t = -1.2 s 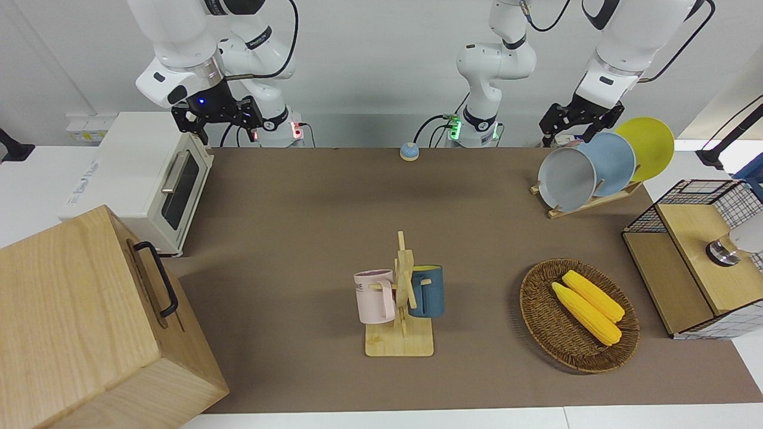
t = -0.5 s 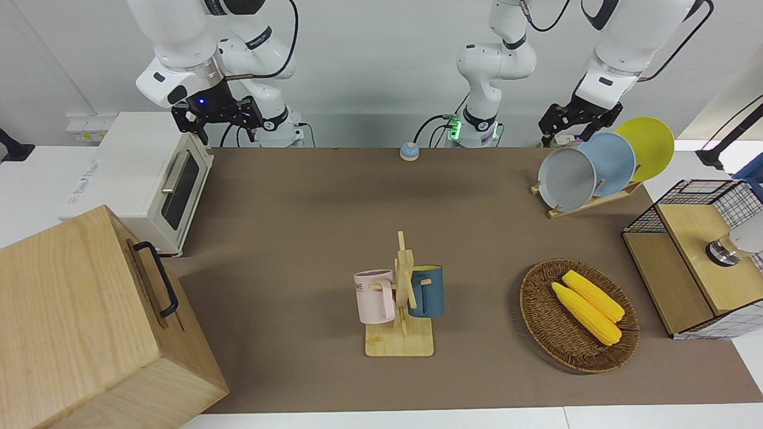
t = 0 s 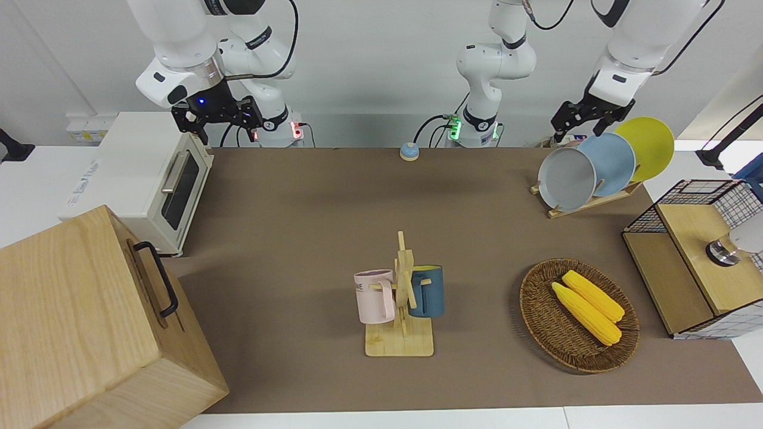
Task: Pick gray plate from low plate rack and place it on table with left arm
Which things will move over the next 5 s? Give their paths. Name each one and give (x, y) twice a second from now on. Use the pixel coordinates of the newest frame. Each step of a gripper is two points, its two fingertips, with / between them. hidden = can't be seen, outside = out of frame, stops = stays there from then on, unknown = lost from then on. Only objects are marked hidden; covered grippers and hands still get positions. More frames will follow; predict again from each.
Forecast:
gray plate: (568, 179) (568, 179) (568, 179) (568, 179) (568, 179) (568, 179) (573, 170) (587, 150) (595, 132) (556, 142) (517, 161)
robot's left gripper: (557, 140)/(593, 134) (589, 131)/(625, 125) (592, 141)/(625, 135) (586, 158)/(616, 153) (577, 167)/(605, 161) (574, 169)/(585, 167) (577, 168)/(581, 168) (596, 144)/(599, 143) (612, 116)/(616, 115) (568, 134)/(571, 134) (532, 150)/(535, 150)

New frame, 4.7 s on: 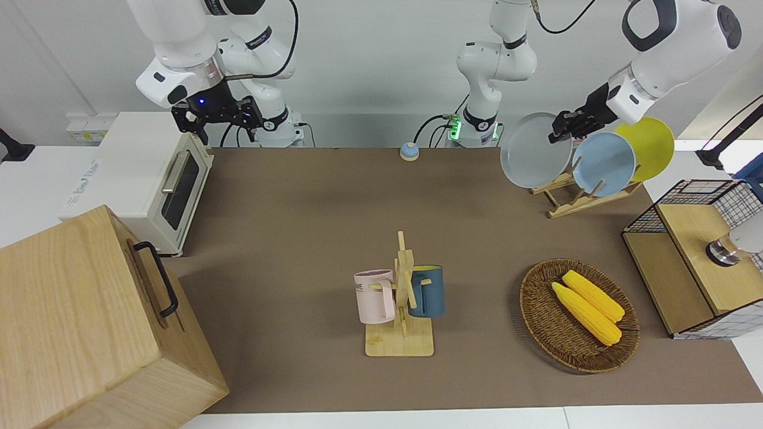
gray plate: (535, 150) (508, 166) (493, 178) (479, 190) (476, 197) (474, 203) (473, 207) (473, 214) stops
robot's left gripper: (552, 140)/(555, 140) (523, 157)/(525, 157) (505, 177)/(508, 177) (492, 184)/(495, 184) (488, 191)/(491, 192) (482, 196)/(492, 196) (483, 194)/(504, 195) (525, 182)/(554, 183) (559, 153)/(595, 151) (558, 142)/(596, 140) (557, 143)/(595, 141)

